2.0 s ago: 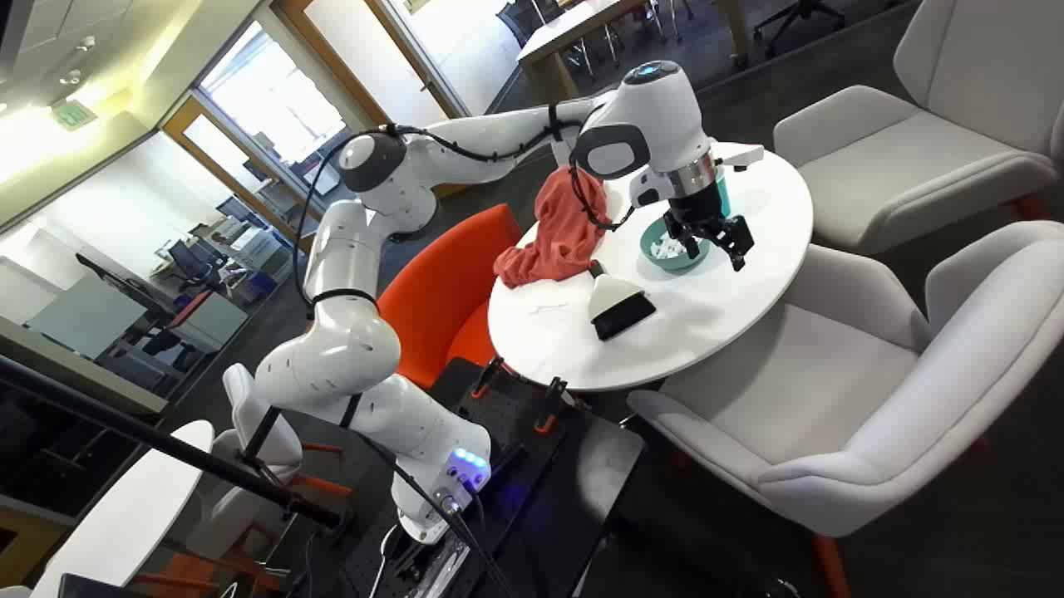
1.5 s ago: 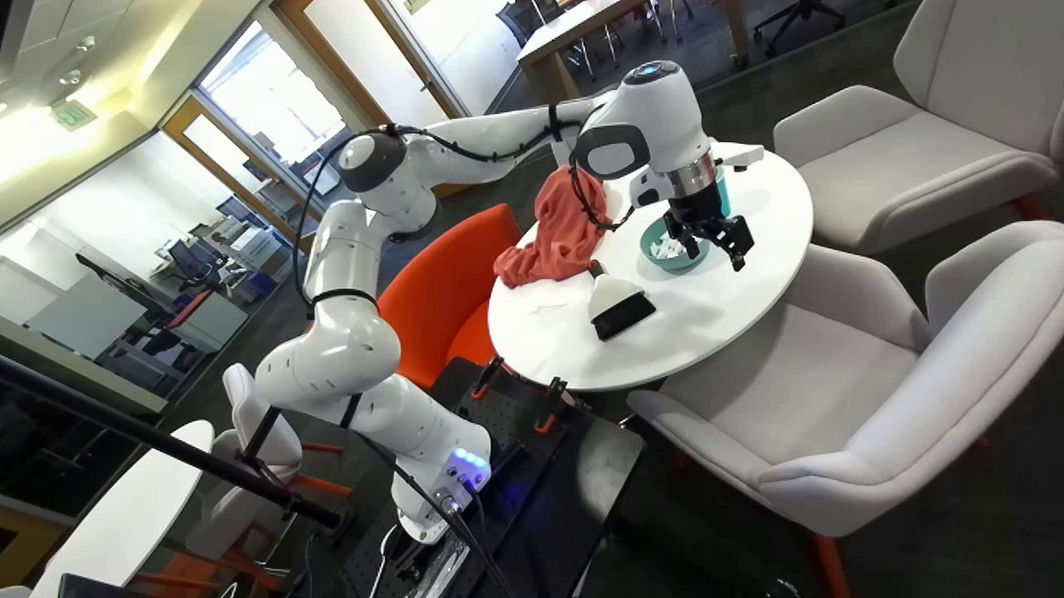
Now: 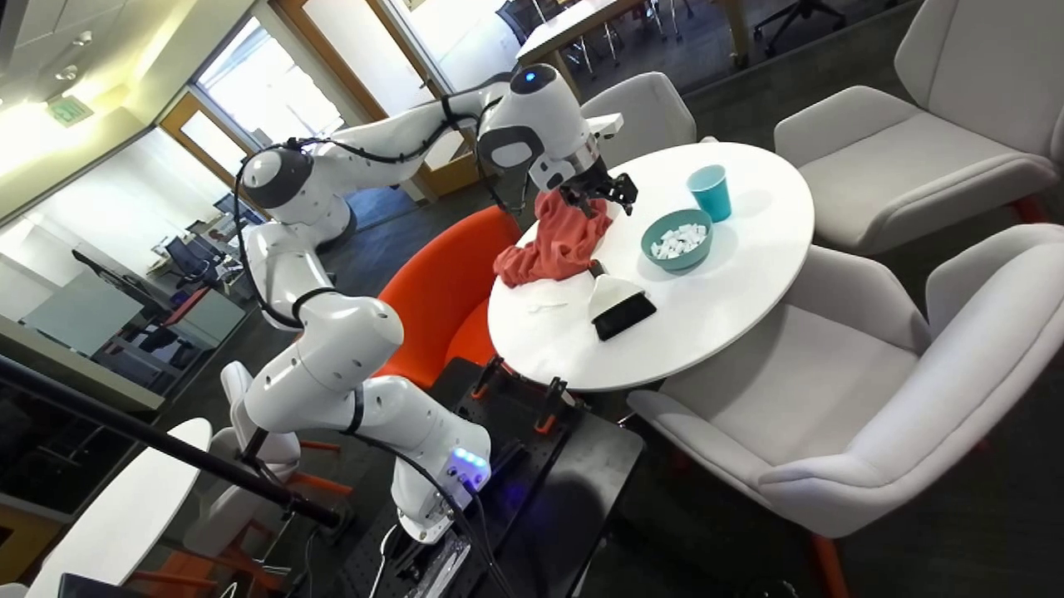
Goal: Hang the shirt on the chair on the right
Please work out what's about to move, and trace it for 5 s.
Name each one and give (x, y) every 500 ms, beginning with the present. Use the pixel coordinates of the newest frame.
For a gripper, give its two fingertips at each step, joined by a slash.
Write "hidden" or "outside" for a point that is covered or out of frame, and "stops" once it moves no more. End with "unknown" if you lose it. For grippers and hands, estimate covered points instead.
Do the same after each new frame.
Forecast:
gripper: (592, 214)/(629, 212) (586, 220)/(624, 217) (576, 225)/(610, 226) (574, 234)/(606, 236) (570, 241)/(600, 243) (569, 243)/(599, 245) (573, 243)/(594, 244) (580, 243)/(600, 243) (581, 242)/(602, 242) (568, 244)/(581, 246) (570, 241)/(572, 241)

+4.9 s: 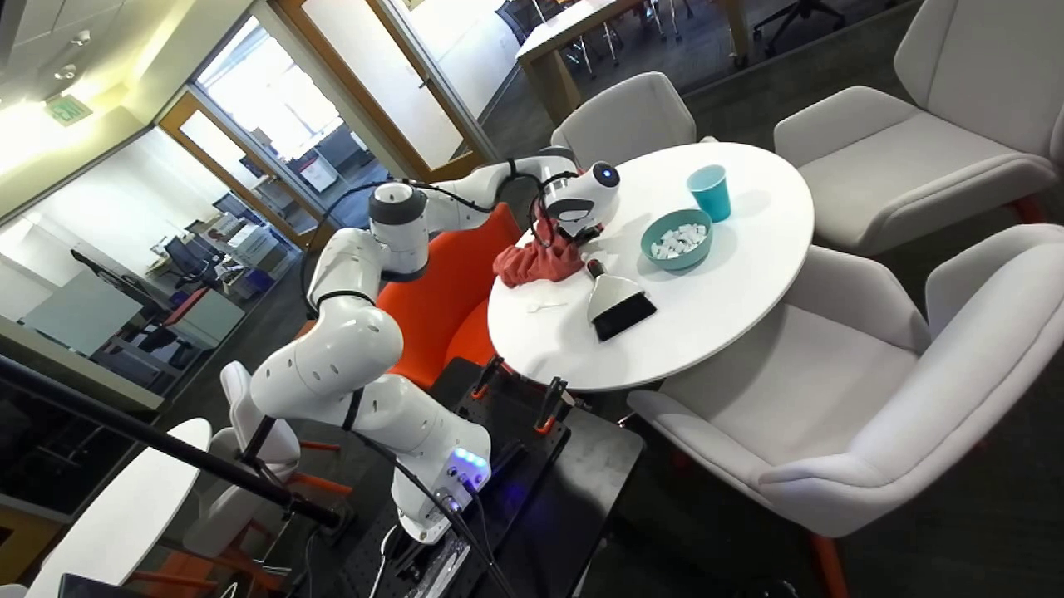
red sweatshirt: (555, 233) (555, 229) (552, 219) (552, 218) (544, 197) (542, 184) (552, 186) (558, 190) (557, 185) (565, 167) (638, 156)
gripper: (570, 243)/(572, 243) (554, 209)/(557, 209) (522, 185)/(525, 184) (523, 179)/(526, 178) (509, 120)/(512, 119) (492, 81)/(495, 79) (489, 63)/(492, 61) (487, 77)/(490, 74) (479, 75)/(482, 73) (463, 8)/(466, 5) outside

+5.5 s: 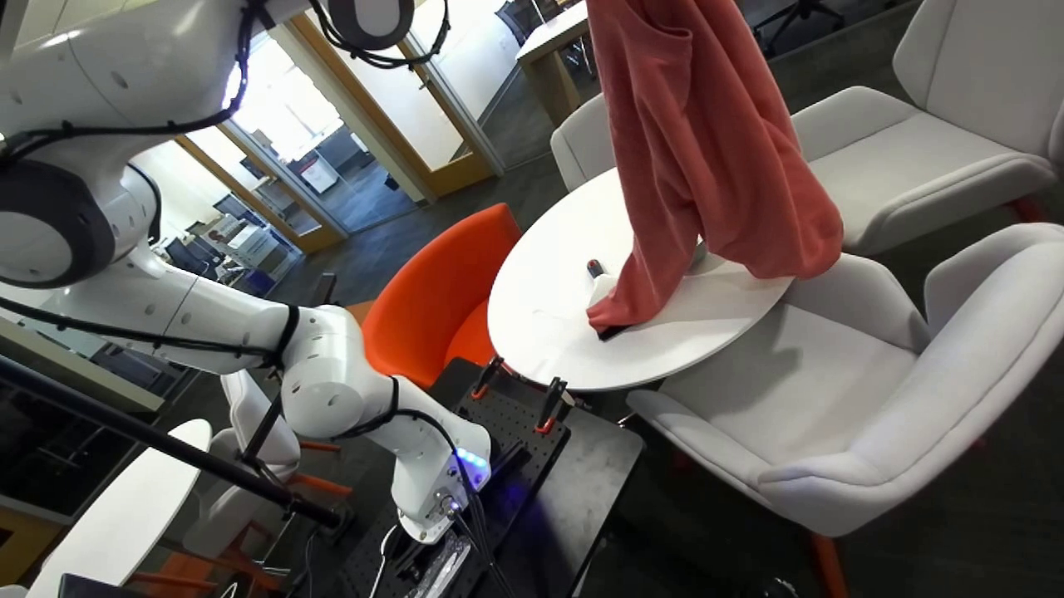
red sweatshirt: (707, 146) (724, 198) (734, 207) (749, 216) (787, 218) (835, 227) (886, 243) (914, 292) (901, 339) (907, 377) (915, 396)
gripper: outside outside (646, 11)/(651, 10) (716, 39)/(721, 41) (798, 44)/(805, 46) (858, 18)/(865, 21) (955, 52)/(962, 56) outside outside outside outside

